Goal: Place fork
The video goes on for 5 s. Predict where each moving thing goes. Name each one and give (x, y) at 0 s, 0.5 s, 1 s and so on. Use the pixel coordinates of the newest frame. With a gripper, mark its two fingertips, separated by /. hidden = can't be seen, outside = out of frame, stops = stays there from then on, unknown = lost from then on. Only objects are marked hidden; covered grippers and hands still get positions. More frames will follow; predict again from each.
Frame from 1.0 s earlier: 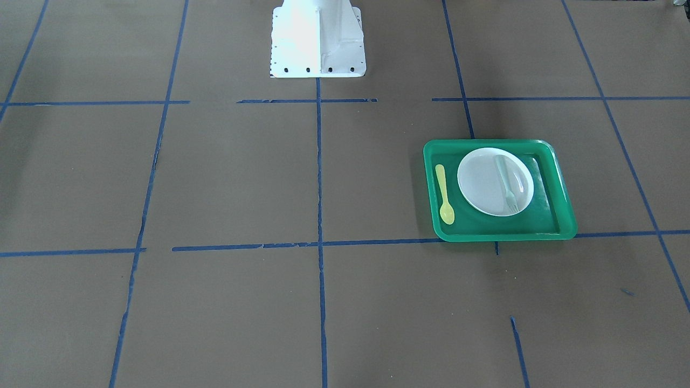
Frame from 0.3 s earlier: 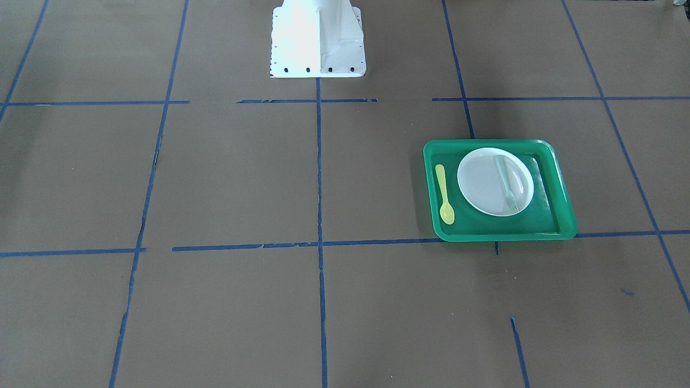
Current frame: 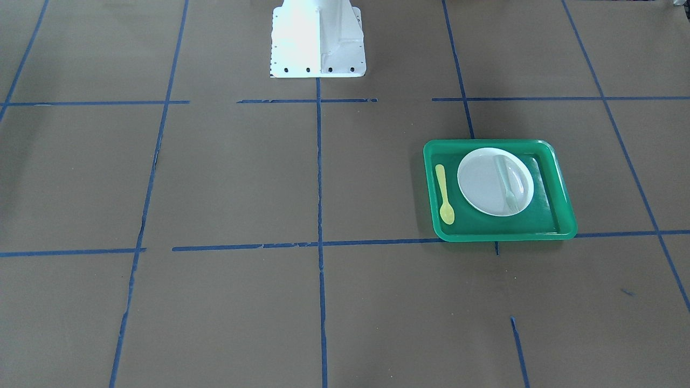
pale green plastic fork: (507, 183) (507, 183) (507, 183) (507, 183) (507, 183) (507, 183) (505, 183) (514, 183) (531, 184) (547, 184) (548, 187)
robot's left gripper: outside (678, 142)/(633, 137) (576, 165)/(537, 161) (541, 177)/(507, 174) (522, 181)/(490, 178) (516, 181)/(491, 180) (511, 181)/(495, 180) (503, 178)/(496, 177) (520, 173)/(514, 172) (547, 178)/(540, 177) (551, 186)/(545, 186)

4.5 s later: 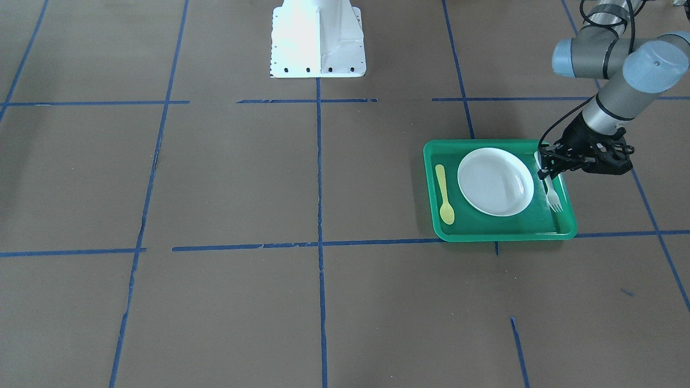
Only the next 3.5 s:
robot's left gripper: (547, 178)/(540, 178) (551, 186)/(545, 186) (553, 184)/(538, 182) (559, 176)/(531, 171) (605, 176)/(571, 172) outside/(666, 162) outside outside

